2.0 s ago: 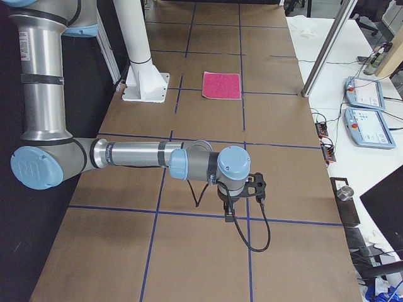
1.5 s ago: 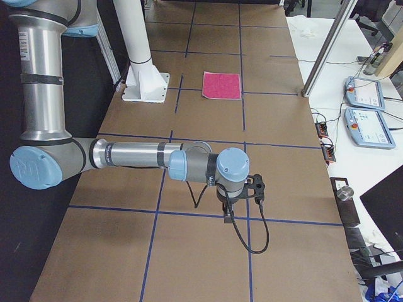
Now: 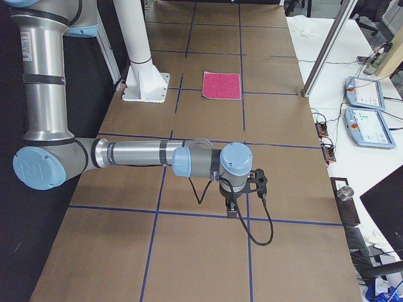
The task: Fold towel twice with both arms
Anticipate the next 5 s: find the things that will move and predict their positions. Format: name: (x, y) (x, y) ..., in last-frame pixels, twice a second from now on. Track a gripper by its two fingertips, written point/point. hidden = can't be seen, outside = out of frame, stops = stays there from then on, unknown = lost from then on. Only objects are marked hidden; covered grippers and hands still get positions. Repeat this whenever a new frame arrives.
robot's left gripper: (233, 1)/(232, 5) (234, 20)/(234, 25) (226, 43)/(227, 51) (215, 55)/(219, 62) (205, 64)/(209, 71) (203, 68)/(206, 73) (204, 70)/(206, 74) (205, 72)/(206, 75) (207, 73)/(207, 73) stops
robot's right gripper: (228, 189)/(230, 212) (232, 183)/(236, 206) (235, 173)/(239, 195) (235, 151)/(237, 171) (233, 125)/(233, 143) (233, 116)/(232, 132) (233, 111)/(232, 127) (233, 110)/(232, 126) (233, 110)/(232, 126) (232, 106)/(230, 122) (225, 89)/(221, 102)

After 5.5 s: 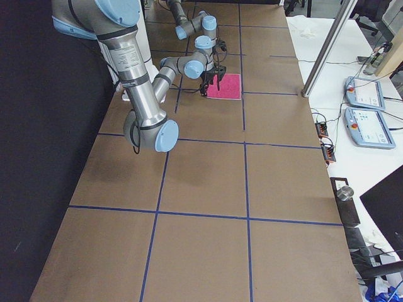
pink and grey towel: (222, 86) (222, 86) (222, 86) (222, 86) (223, 86) (224, 85) (226, 85) (228, 85) (230, 85) stops
robot's left gripper: (209, 71)/(209, 71) (210, 71)/(210, 71) (209, 71)/(209, 71) (209, 71)/(209, 71) (209, 71)/(209, 71) (212, 69)/(212, 69) (214, 68)/(214, 68) (218, 68)/(218, 68) (223, 70)/(224, 70) (229, 71)/(229, 71) (232, 71)/(232, 71)
robot's right gripper: (212, 85)/(206, 96) (209, 88)/(203, 97) (205, 91)/(201, 98) (203, 93)/(200, 98) (202, 96)/(202, 96) (207, 94)/(207, 94) (215, 89)/(215, 89) (222, 88)/(222, 88) (230, 90)/(230, 90) (235, 89)/(235, 89) (237, 92)/(237, 92)

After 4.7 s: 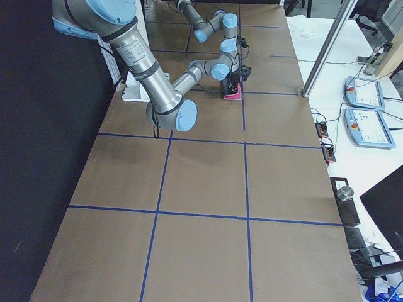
robot's left gripper: (230, 71)/(230, 71) (233, 71)/(233, 71) (235, 70)/(235, 70) (236, 70)/(239, 72) (237, 65)/(244, 71) (227, 68)/(234, 74) (223, 73)/(228, 76) (224, 73)/(228, 75) (224, 73)/(228, 75) (227, 73)/(227, 73) (232, 76)/(232, 76)
robot's right gripper: (236, 91)/(236, 91) (238, 93)/(238, 93) (239, 93)/(239, 93) (242, 92)/(240, 95) (248, 91)/(242, 100) (253, 89)/(247, 99) (254, 89)/(248, 100) (254, 90)/(248, 101) (254, 91)/(248, 102) (255, 94)/(249, 105) (250, 104)/(245, 116)

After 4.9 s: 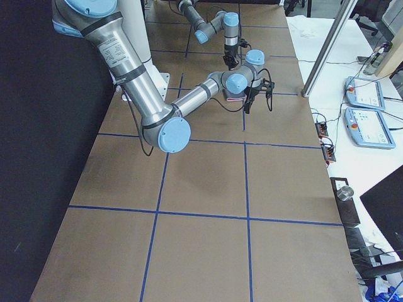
robot's left gripper: (230, 74)/(230, 74) (234, 88)/(235, 88) (232, 97)/(232, 98) (229, 95)/(234, 99) (230, 77)/(239, 82) (229, 46)/(235, 51) (231, 15)/(233, 20) outside/(227, 2) outside stops
robot's right gripper: (252, 101)/(247, 113) (241, 114)/(237, 127) (239, 120)/(235, 134) (240, 120)/(236, 134) (242, 120)/(239, 134) (237, 133)/(238, 149) (224, 171)/(226, 192) (209, 197)/(209, 222) stops

